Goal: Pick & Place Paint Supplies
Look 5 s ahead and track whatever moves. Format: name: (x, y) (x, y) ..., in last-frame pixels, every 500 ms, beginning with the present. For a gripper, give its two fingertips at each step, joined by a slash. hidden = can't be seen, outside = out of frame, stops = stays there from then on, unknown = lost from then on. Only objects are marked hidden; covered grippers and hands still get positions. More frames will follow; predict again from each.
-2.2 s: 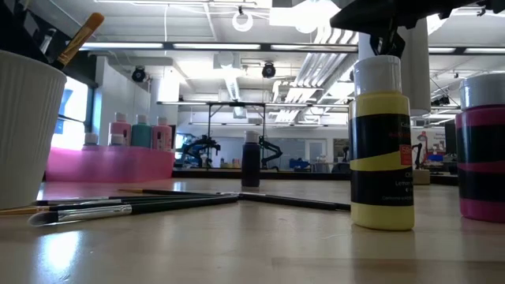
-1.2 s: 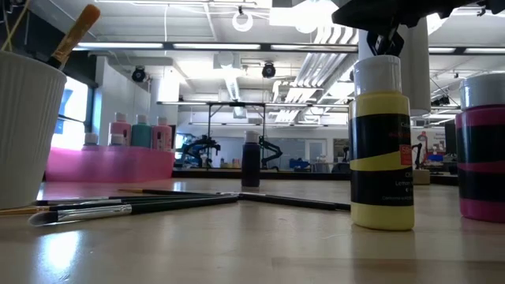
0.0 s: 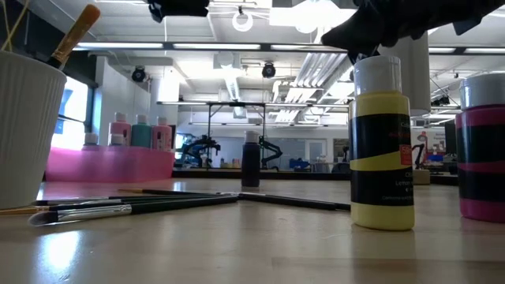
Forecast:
robot's left gripper: (209, 13)/(210, 5) (210, 10)/outside (226, 29)/(227, 21) (236, 80)/(238, 76) (229, 106)/(231, 103) (241, 125)/(240, 123) (241, 125)/(241, 123) (243, 123)/(245, 116) (249, 132)/(254, 126) (254, 138)/(260, 132) (253, 142)/(259, 137)
robot's right gripper: (322, 40)/(322, 40) (331, 41)/(331, 41) (344, 15)/(344, 15) (349, 23)/(349, 23) (350, 28)/(350, 28) (351, 33)/(351, 33) stops

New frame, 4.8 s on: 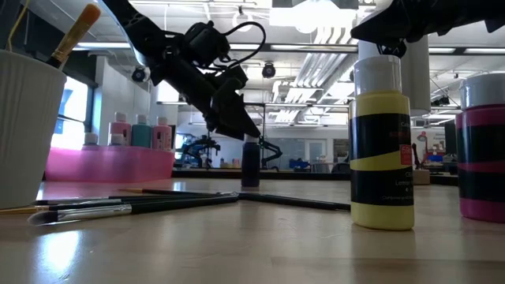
dark purple paint bottle: (251, 159) (251, 159) (251, 159) (251, 159) (250, 154) (248, 148) (224, 123) (184, 84) (154, 102) (140, 120) (134, 134)
robot's left gripper: (253, 141)/(259, 136) (252, 143)/(259, 137) (253, 142)/(258, 137) (253, 143)/(256, 139) (253, 143)/(256, 140) (254, 140)/(257, 137) (230, 104)/(234, 102) (186, 65)/(191, 61) (154, 84)/(162, 82) (141, 103)/(149, 103) (133, 117)/(143, 116)

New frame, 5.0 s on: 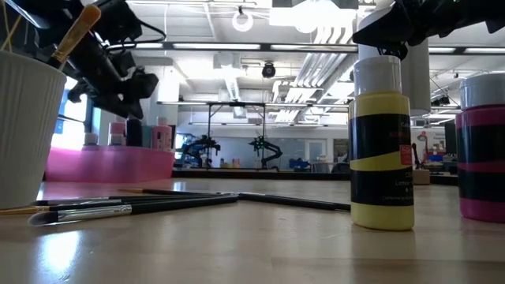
dark purple paint bottle: (134, 133) (137, 142) (133, 149) (127, 154) stops
robot's left gripper: (133, 117)/(142, 116) (137, 128)/(147, 127) (127, 135)/(137, 134) (125, 137)/(135, 137) (123, 138)/(133, 138) (121, 138)/(137, 138) (140, 115)/(156, 113) (146, 112)/(158, 111) (159, 108)/(162, 107) (160, 71)/(160, 71) (156, 23)/(156, 23)

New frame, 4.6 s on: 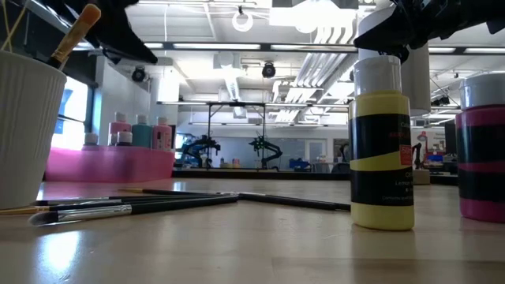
robot's left gripper: (158, 61)/(158, 61) (149, 27)/(149, 27) (155, 36)/(155, 36) (168, 58)/(168, 58) (165, 85)/(165, 85) (143, 99)/(143, 99) (150, 139)/(144, 138) (152, 141)/(134, 139) (144, 152)/(128, 150) (130, 188)/(112, 187) (131, 195)/(114, 196)
robot's right gripper: (355, 43)/(355, 43) (355, 43)/(355, 43) (355, 43)/(355, 43) (354, 40)/(354, 40) (348, 43)/(348, 44) (338, 49)/(338, 49) stops

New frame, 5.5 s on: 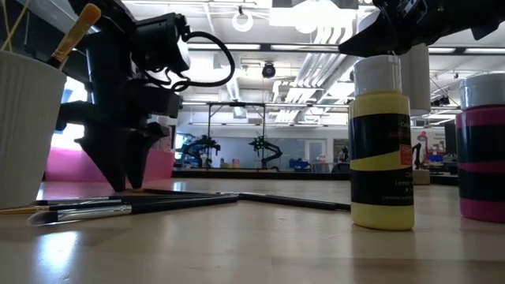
thin black paintbrush with copper ferrule: (172, 192) (174, 192) (175, 192) (178, 192) (177, 189) (185, 170) (205, 132) (225, 91) (228, 78) (227, 77) (223, 80)
robot's left gripper: (133, 194)/(118, 197) (134, 194)/(119, 198) (133, 195)/(121, 197) (124, 203)/(124, 203) (128, 193)/(128, 193) (139, 164)/(139, 164) (158, 133)/(158, 133) (186, 92)/(186, 92) (192, 81)/(192, 81) stops
robot's right gripper: (339, 49)/(339, 49) (339, 49)/(339, 49) (339, 49)/(339, 49) (339, 49)/(339, 49) (339, 49)/(339, 49) (339, 47)/(339, 47) (338, 48)/(338, 48) (334, 31)/(334, 31) (303, 44)/(302, 63) (257, 50)/(256, 75) (245, 67)/(246, 92)

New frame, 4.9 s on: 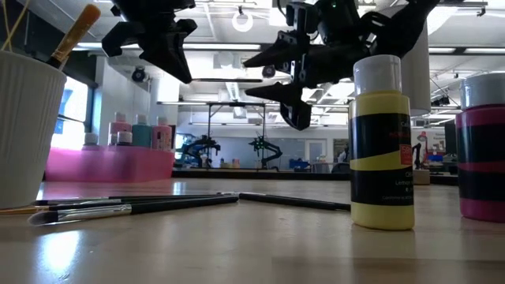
thin black paintbrush with copper ferrule: (223, 80) (223, 80) (223, 78) (224, 93) (227, 92) (226, 94) (223, 96) (224, 93) (227, 80) (233, 39) (245, 20)
robot's left gripper: (190, 82)/(190, 82) (190, 82)/(190, 82) (190, 82)/(190, 82) (194, 90)/(194, 90) (194, 90)/(194, 90) (194, 90)/(194, 90) (192, 91)/(192, 91) (197, 88)/(195, 90) (194, 79)/(190, 86) (168, 74)/(166, 78) (155, 66)/(154, 65)
robot's right gripper: (245, 66)/(246, 90) (241, 69)/(244, 94) (241, 68)/(244, 93) (239, 67)/(243, 92) (227, 82)/(231, 109) (220, 86)/(222, 104) (224, 97)/(225, 98) (225, 95)/(225, 96) (226, 84)/(226, 84) (234, 42)/(234, 43) (244, 25)/(244, 25)

